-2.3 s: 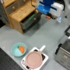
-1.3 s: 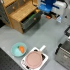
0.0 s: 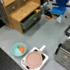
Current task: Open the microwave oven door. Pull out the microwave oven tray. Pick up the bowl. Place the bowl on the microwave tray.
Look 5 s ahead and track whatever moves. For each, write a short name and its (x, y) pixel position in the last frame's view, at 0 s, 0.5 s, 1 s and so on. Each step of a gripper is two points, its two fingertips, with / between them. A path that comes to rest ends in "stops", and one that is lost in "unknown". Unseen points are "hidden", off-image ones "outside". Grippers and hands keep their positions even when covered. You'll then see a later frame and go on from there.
glass oven door: (68, 38) (68, 38) (68, 38) (68, 38) (67, 38) (67, 37) (66, 36) (65, 35) (63, 34) (62, 34) (60, 35)
gripper: (59, 15)/outside (67, 18)/outside outside outside outside outside (69, 29)/outside (62, 28)/outside (61, 28)/(69, 27) (56, 29)/(65, 28) (50, 28)/(58, 27)

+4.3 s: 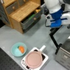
glass oven door: (62, 33) (61, 34) (59, 35) stops
gripper: (59, 29)/(68, 28) (51, 29)/(59, 27) (49, 27)/(57, 26) (50, 26)/(58, 23) (53, 28)/(61, 23) (56, 31)/(64, 25) (60, 33)/(68, 26) (63, 35)/outside (65, 38)/outside (69, 40)/outside outside

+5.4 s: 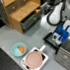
silver oven tray: hidden hidden hidden hidden hidden (68, 40) (67, 39) (66, 39) (64, 37) (63, 36) (64, 36)
gripper: outside outside outside outside outside outside (67, 36)/(68, 34) (66, 36)/(68, 34) (62, 34)/(64, 32) (61, 33)/(63, 31) (60, 35)/(64, 30)

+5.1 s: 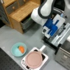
gripper: (60, 35)/(65, 30) (61, 37)/(67, 29) (57, 38)/(64, 31) (53, 38)/(62, 34) (56, 34)/(66, 33) (54, 29)/(64, 31) (48, 27)/(57, 28) (43, 27)/(52, 29) (39, 27)/(47, 30) (33, 29)/(42, 33) (27, 31)/(35, 35)

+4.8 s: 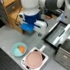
orange toy carrot: (21, 49) (21, 49) (21, 49) (21, 49) (21, 49) (21, 49) (21, 49) (21, 49) (21, 49) (21, 50) (21, 51)
gripper: (30, 31)/(39, 35) (22, 29)/(30, 34) (18, 31)/(26, 35) (13, 33)/(21, 37) (9, 33)/(17, 38) (5, 36)/(13, 41) (4, 38)/(12, 42) (6, 41)/(13, 45) (8, 45)/(16, 48) (9, 47)/(16, 51) (10, 48)/(15, 51)

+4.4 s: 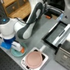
teal bowl: (19, 50) (19, 50) (18, 51) (18, 52) (20, 49) (23, 45) (29, 38) (39, 32) (47, 30) (53, 29) (56, 29)
orange toy carrot: (21, 49) (21, 51) (21, 52) (22, 53) (24, 51) (26, 48) (32, 41) (42, 36) (50, 34) (55, 32) (58, 33)
gripper: (9, 47)/(16, 51) (9, 47)/(16, 51) (12, 49)/(14, 50) (13, 50)/(13, 50) (14, 46)/(15, 46) (17, 42)/(17, 42) (23, 36)/(23, 36) (33, 31)/(33, 31) (40, 29)/(41, 29) (46, 28)/(47, 28) (49, 28)/(49, 28)

